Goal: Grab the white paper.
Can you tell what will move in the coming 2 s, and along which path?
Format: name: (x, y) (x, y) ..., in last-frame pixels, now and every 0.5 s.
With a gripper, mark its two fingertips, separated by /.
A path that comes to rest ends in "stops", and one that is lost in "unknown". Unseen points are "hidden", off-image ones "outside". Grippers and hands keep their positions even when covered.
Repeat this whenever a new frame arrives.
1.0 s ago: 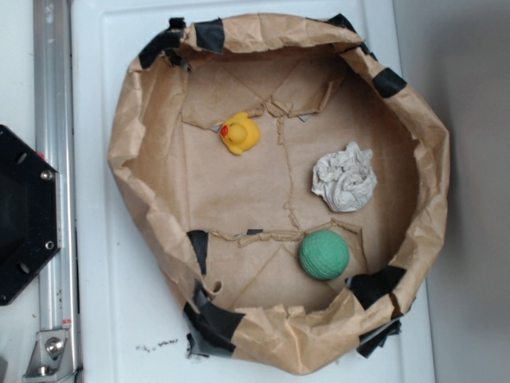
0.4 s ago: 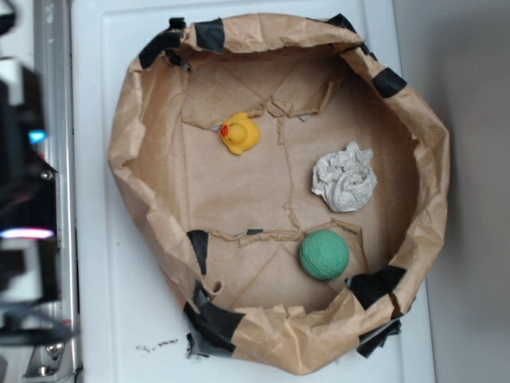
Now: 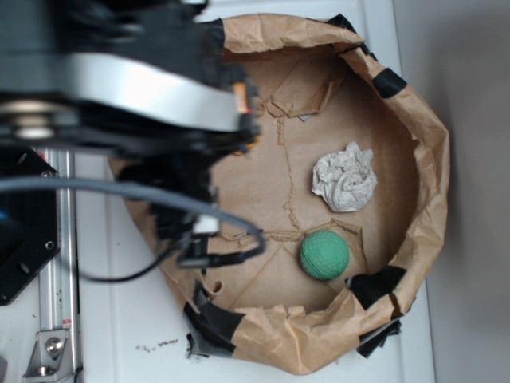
green ball: (324, 255) (324, 255) (331, 252) (337, 250) (330, 252)
robot's right gripper: (186, 96)/(195, 204) (311, 101)/(290, 182) (375, 152)/(337, 217) (383, 162)/(357, 214) (322, 158)/(312, 211)

